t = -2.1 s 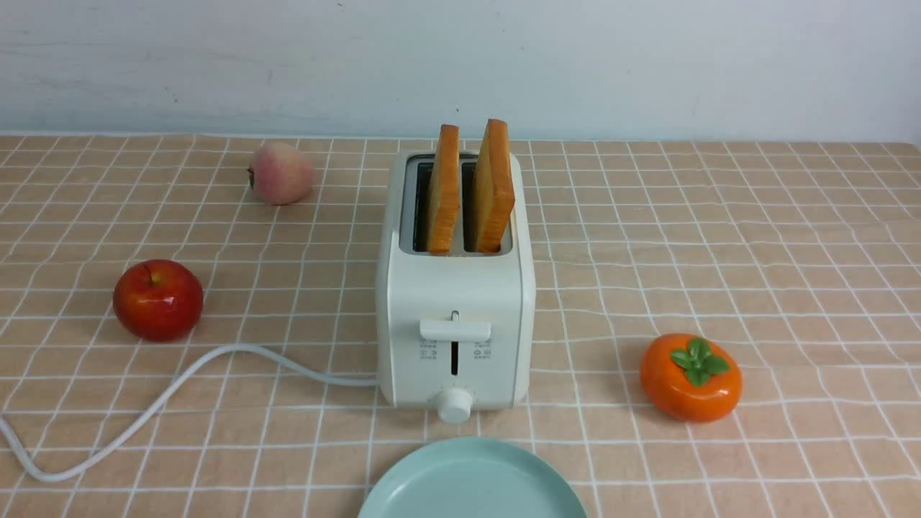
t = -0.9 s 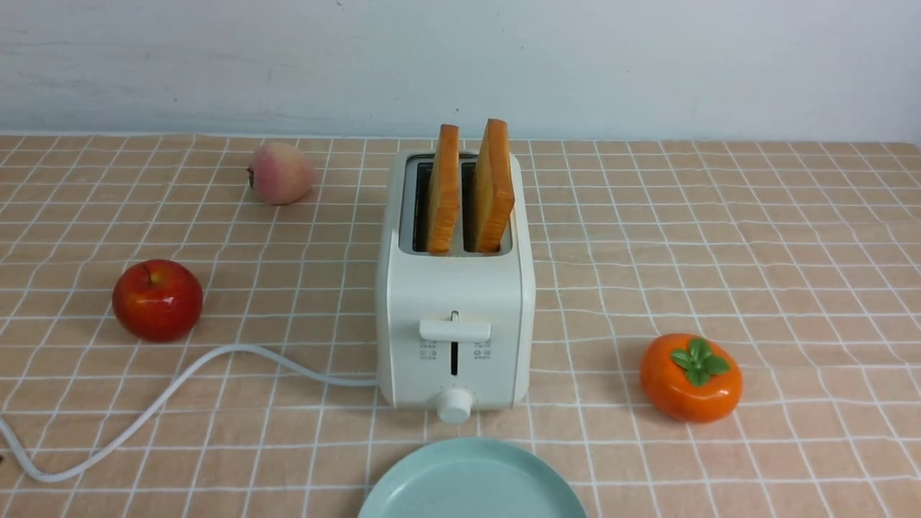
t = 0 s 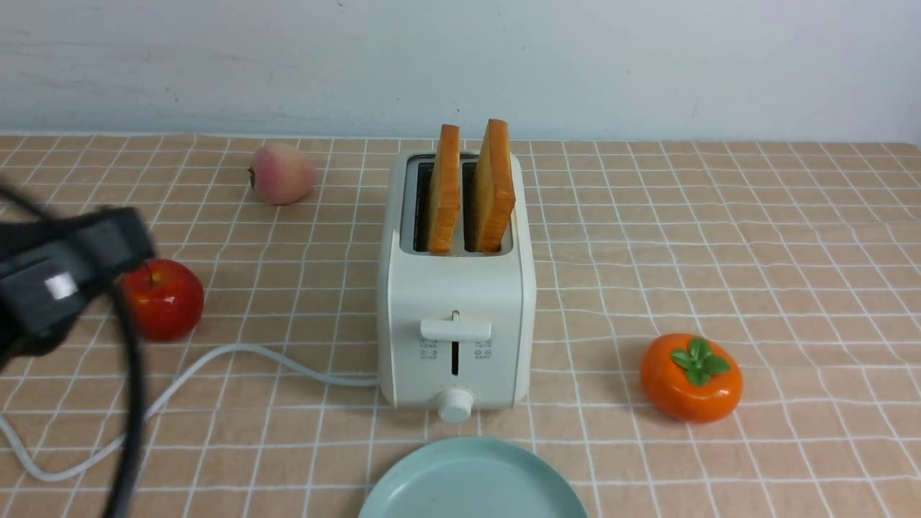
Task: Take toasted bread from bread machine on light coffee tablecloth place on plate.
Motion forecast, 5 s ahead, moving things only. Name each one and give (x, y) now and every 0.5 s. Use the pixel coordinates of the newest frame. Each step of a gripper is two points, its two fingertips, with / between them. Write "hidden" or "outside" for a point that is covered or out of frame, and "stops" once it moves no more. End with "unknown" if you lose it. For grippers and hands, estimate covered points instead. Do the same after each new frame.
slice of toast: (443, 194) (443, 194) (443, 194) (443, 194) (443, 194) (429, 136) (446, 230) (489, 449) (489, 473) (488, 497) (488, 507)
robot's left gripper: (129, 228)/(129, 228) (179, 440)/(179, 440) (350, 220)/(350, 220) (438, 135)/(448, 134) (429, 189)/(480, 188) (434, 157)/(441, 157) (388, 210)/(397, 210) (461, 451)/(469, 450) (462, 501)/(472, 501) outside (190, 469)/(190, 469)
robot's right gripper: outside outside (912, 426)/outside (912, 416)/outside (899, 440)/(917, 443) (877, 470)/(895, 475) (878, 460)/(897, 465) (878, 454)/(898, 459) (878, 444)/(900, 450) (876, 433)/(899, 436) (729, 303)/(748, 304)

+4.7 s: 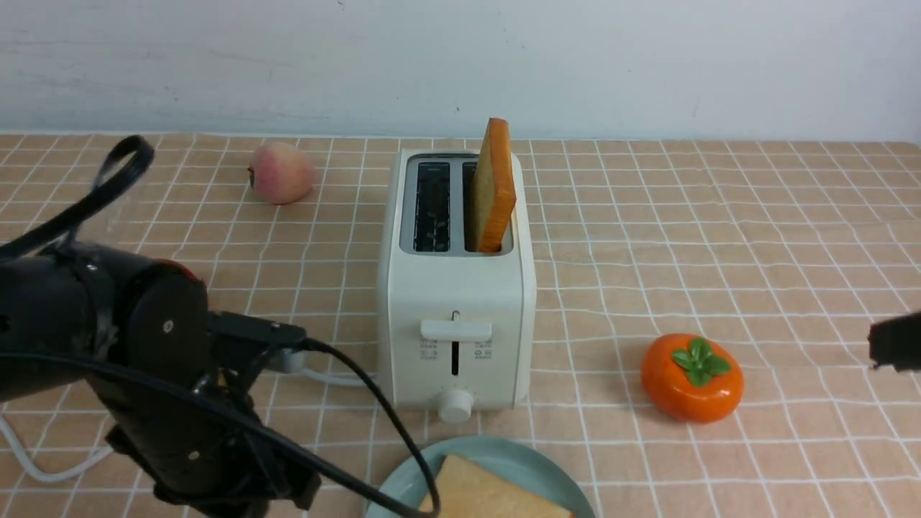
slice of toast: (492, 190) (492, 190) (492, 190) (501, 130) (622, 169) (591, 344) (501, 463) (486, 491) (482, 499) stops
robot's left gripper: (249, 512)/outside (150, 438)/(150, 438) outside outside outside outside outside outside outside (38, 492)/(38, 492) (58, 498)/(58, 498)
robot's right gripper: (870, 349)/(892, 352) (605, 293)/(628, 293) (496, 156)/(548, 163) (498, 184)/(511, 185) (709, 25)/(722, 23) (617, 399)/(624, 397) (550, 451)/(556, 451) (519, 500)/(542, 498) (645, 440)/(691, 425) (877, 306)/(877, 306) outside

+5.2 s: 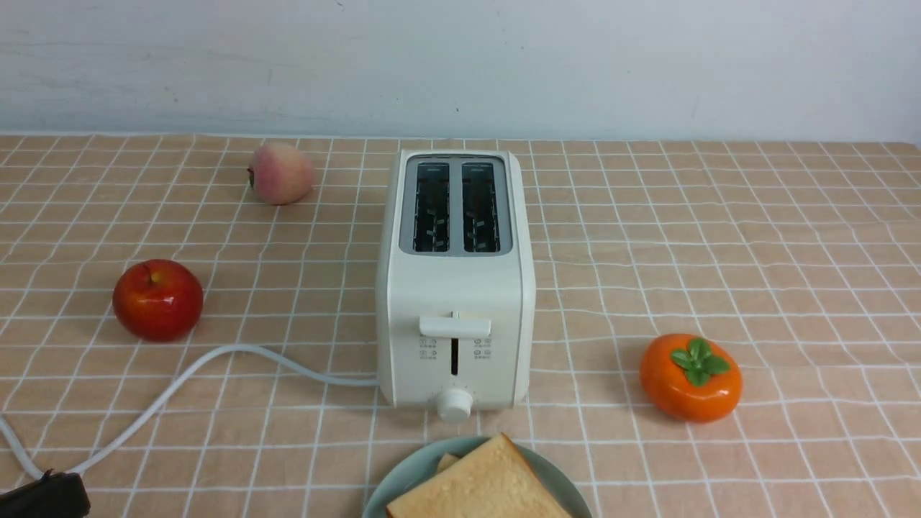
robot's left gripper: (58, 498)/(59, 498) (59, 510)/(61, 510) (58, 511)/(62, 511) outside outside stops

